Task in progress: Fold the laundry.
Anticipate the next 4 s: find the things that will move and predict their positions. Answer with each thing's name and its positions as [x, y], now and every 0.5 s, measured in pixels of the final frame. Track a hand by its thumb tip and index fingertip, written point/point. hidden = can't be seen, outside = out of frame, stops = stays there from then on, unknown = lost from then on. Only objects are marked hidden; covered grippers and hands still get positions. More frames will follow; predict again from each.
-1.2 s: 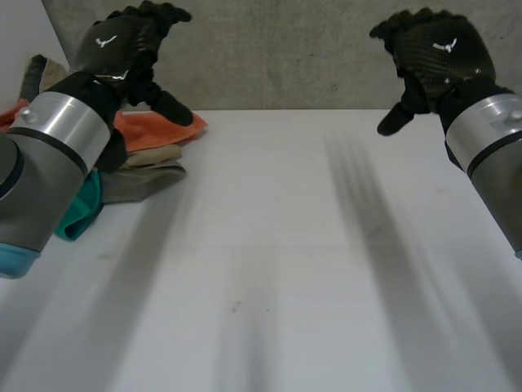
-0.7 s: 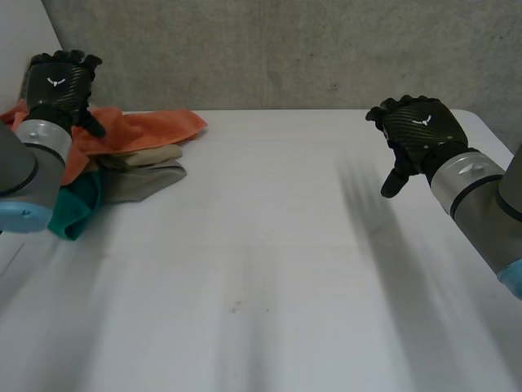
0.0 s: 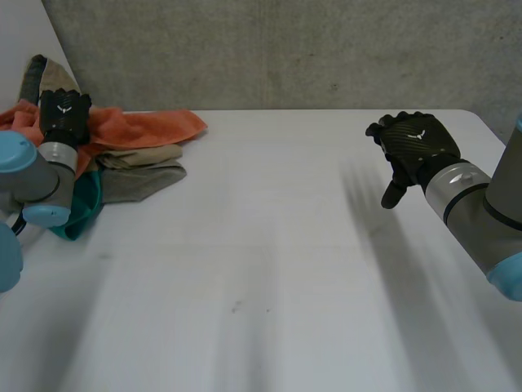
orange towel: [98, 136] [196, 143] [249, 209] [259, 222] stops
left black-gloved robot hand: [86, 139]/[89, 103] [201, 82]/[198, 56] [212, 225]/[217, 160] [197, 271]/[209, 214] [198, 268]/[212, 218] [204, 265]/[219, 217] [206, 271]/[223, 219] [204, 260]/[220, 216] [201, 247]/[217, 207]
right black-gloved robot hand: [387, 205]/[368, 131] [392, 195]/[375, 121] [396, 222]/[365, 152] [395, 246]/[358, 181] [394, 250]/[358, 185] stops

